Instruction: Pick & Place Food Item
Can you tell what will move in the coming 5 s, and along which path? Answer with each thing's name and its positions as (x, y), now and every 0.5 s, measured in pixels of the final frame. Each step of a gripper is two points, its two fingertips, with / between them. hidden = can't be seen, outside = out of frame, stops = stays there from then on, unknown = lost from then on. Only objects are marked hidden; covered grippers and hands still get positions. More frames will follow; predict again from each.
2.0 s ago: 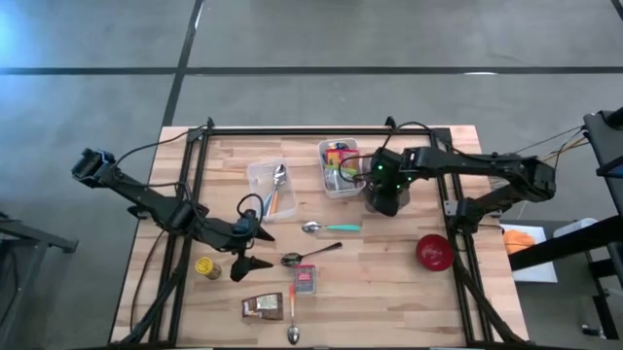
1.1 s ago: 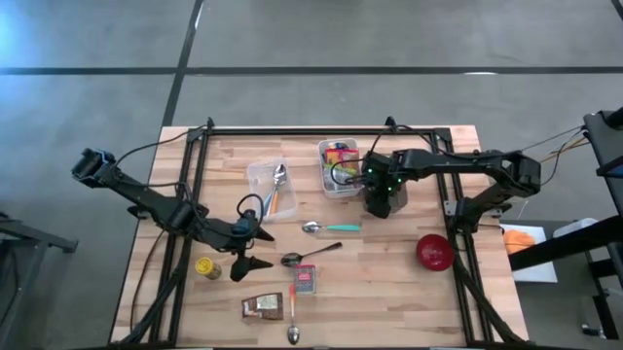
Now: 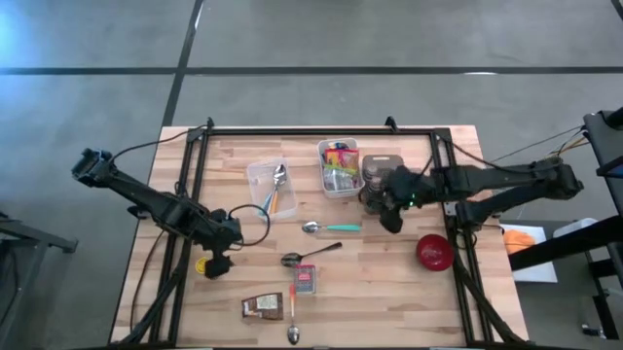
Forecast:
robot's left gripper: (231, 241)/(233, 265) (227, 254)/(229, 277) (246, 277)/(247, 293) (265, 256)/(268, 271) (277, 242)/(279, 257) (263, 272)/(263, 287) (230, 260)/(234, 275) (217, 249)/(222, 264) (217, 248)/(222, 265) (207, 252)/(207, 277) (207, 249)/(205, 274)
robot's right gripper: (371, 210)/(377, 195) (350, 237)/(355, 220) (342, 251)/(345, 234) (339, 230)/(344, 215) (339, 232)/(344, 217) (340, 243)/(343, 227) (336, 247)/(340, 230) (336, 247)/(340, 230) (337, 249)/(340, 232) stops

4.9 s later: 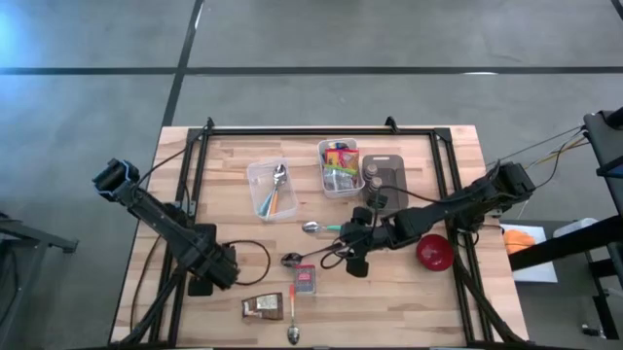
yellow-lidded spice jar: hidden hidden hidden hidden hidden hidden (272, 247) (281, 247) (291, 246) stops
robot's left gripper: (207, 249)/(205, 275) (200, 248)/(200, 273) (202, 249)/(203, 273) (207, 255)/(207, 273) (206, 257)/(206, 271) (243, 242)/(245, 256) (267, 234)/(267, 248) (283, 238)/(281, 253) (291, 233)/(288, 248) (292, 237)/(289, 252) (292, 231)/(289, 255)
robot's right gripper: (338, 253)/(341, 235) (338, 254)/(340, 236) (338, 254)/(340, 237) (337, 254)/(339, 237) (325, 256)/(327, 239) (311, 256)/(313, 238) (297, 254)/(300, 235) (293, 256)/(295, 237) (291, 256)/(294, 238) (290, 254)/(291, 240) (289, 251)/(290, 242)

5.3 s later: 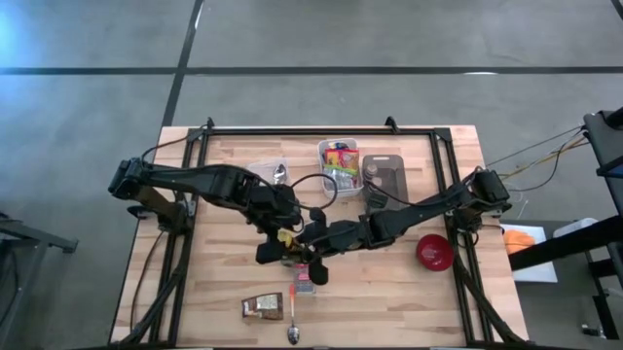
robot's left gripper: (292, 229)/(290, 254) (297, 224)/(297, 249) (282, 214)/(282, 239) (273, 225)/(274, 228) (275, 235)/(275, 235) (281, 253)/(281, 253) (279, 238)/(279, 238) (272, 241)/(272, 242) (283, 231)/(286, 253) (295, 234)/(296, 261) (298, 239)/(298, 254)

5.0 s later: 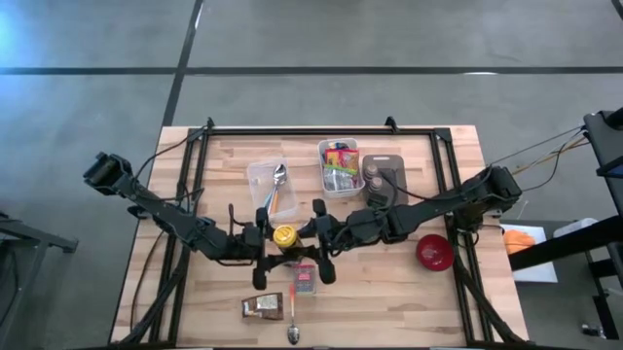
yellow-lidded spice jar: (289, 243) (290, 248) (291, 253) (292, 256) (294, 255) (296, 253) (298, 254) (300, 253) (301, 252) (305, 247) (323, 222)
robot's left gripper: (298, 239)/(298, 254) (297, 246)/(297, 258) (292, 262)/(290, 273) (293, 259)/(292, 270) (292, 260)/(291, 271) (295, 256)/(294, 266) (301, 260)/(300, 270) (298, 260)/(297, 270) (301, 257)/(298, 272) (297, 239)/(296, 264) (284, 233)/(284, 255)
robot's right gripper: (287, 251)/(286, 242) (293, 259)/(292, 240) (309, 269)/(305, 251) (309, 265)/(305, 248) (309, 259)/(306, 242) (305, 256)/(303, 239) (300, 261)/(298, 245) (300, 260)/(299, 246) (301, 260)/(299, 247) (304, 253)/(304, 240) (320, 229)/(323, 215)

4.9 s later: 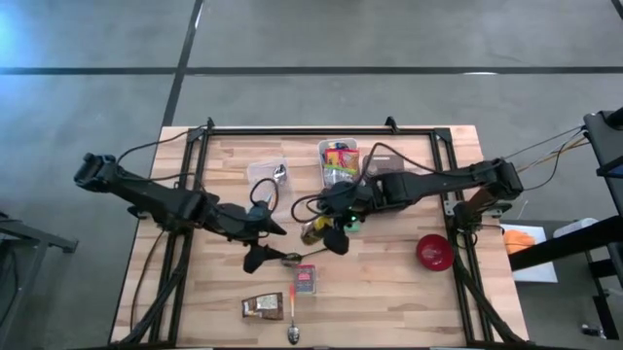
yellow-lidded spice jar: (315, 229) (355, 193) (383, 169) stops
robot's left gripper: (286, 234)/(286, 256) (280, 225)/(279, 248) (280, 218)/(280, 242) stops
robot's right gripper: (315, 235)/(317, 221) (349, 197)/(356, 185) (382, 165)/(392, 158) (386, 162)/(396, 157) (382, 163)/(392, 158) (379, 164)/(389, 158) (378, 164)/(388, 158) (378, 167)/(392, 159) (379, 161)/(394, 153) (378, 183)/(389, 169) (353, 240)/(352, 219)

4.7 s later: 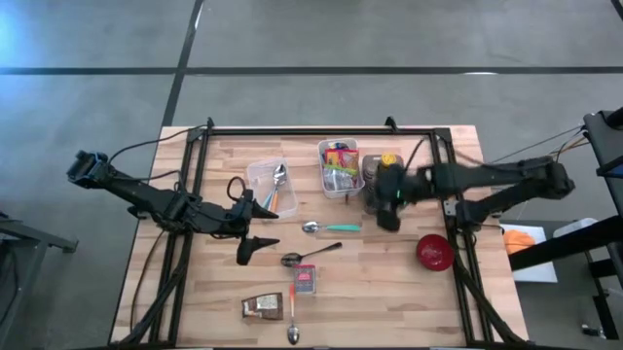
teal-handled spoon: (330, 227) (330, 227) (330, 227) (330, 227) (331, 224) (313, 210) (298, 203) (294, 205) (290, 207) (278, 206) (267, 185)
robot's left gripper: (279, 217)/(279, 241) (278, 218)/(279, 241) (277, 217)/(278, 241) (277, 218)/(278, 241) (277, 218)/(278, 241) (277, 202)/(282, 224) (296, 198)/(304, 219) (300, 202)/(304, 211) (303, 210)/(304, 212) (293, 208)/(293, 210) (277, 185)/(278, 187)
robot's right gripper: (371, 210)/(376, 191) (347, 243)/(346, 222) (342, 242)/(340, 223) (344, 238)/(343, 227) (347, 233)/(346, 230) (332, 224)/(333, 221) (299, 212)/(300, 208) (295, 214)/(297, 210) (295, 219)/(297, 215) (297, 237)/(301, 219) (310, 237)/(315, 220)

